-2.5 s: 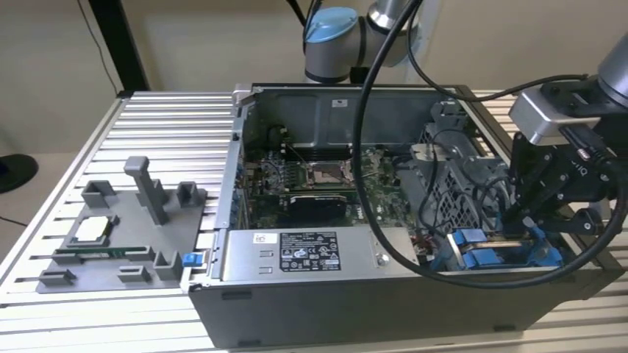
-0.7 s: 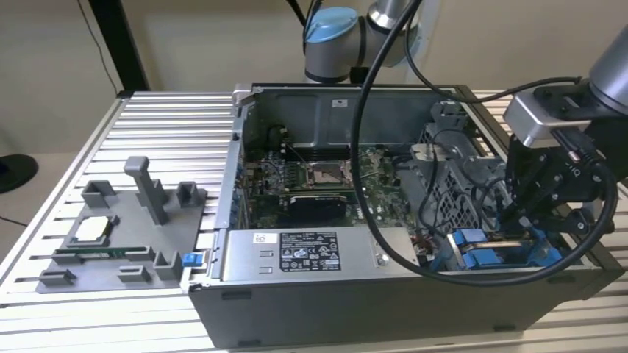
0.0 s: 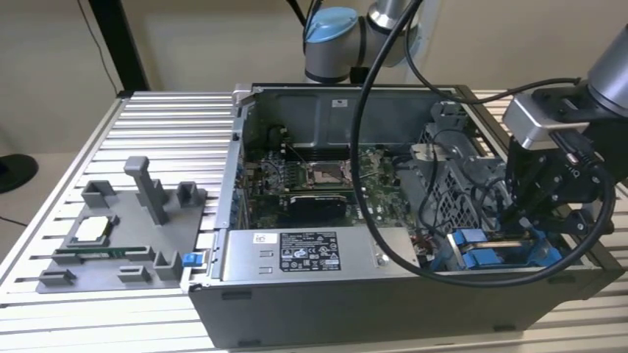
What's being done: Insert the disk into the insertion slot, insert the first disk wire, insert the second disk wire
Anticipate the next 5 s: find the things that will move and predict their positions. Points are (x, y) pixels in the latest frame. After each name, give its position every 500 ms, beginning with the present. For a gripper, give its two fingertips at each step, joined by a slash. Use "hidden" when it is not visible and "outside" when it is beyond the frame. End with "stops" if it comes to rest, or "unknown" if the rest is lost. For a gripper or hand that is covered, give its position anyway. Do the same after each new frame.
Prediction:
gripper: (511, 224)/(511, 224) (511, 224)/(511, 224) (511, 223)/(511, 223) (510, 223)/(510, 223) (509, 223)/(509, 223) (509, 224)/(509, 224) (508, 226)/(508, 226) (506, 228)/(506, 228) (504, 230)/(504, 230) (504, 231)/(504, 231) (492, 198)/(527, 258)

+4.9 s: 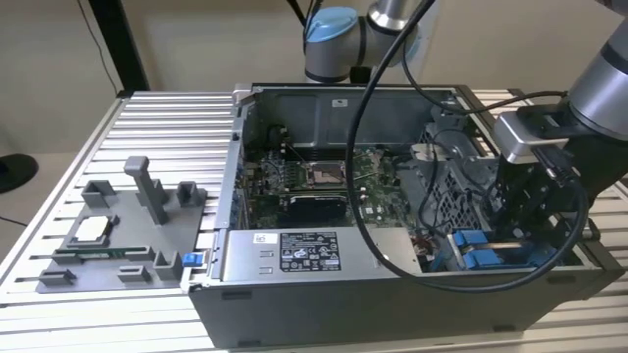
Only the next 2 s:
gripper: (492, 198)/(527, 258) (496, 193)/(532, 253) (504, 181)/(543, 241) (512, 167)/(554, 228) (515, 162)/(559, 223)

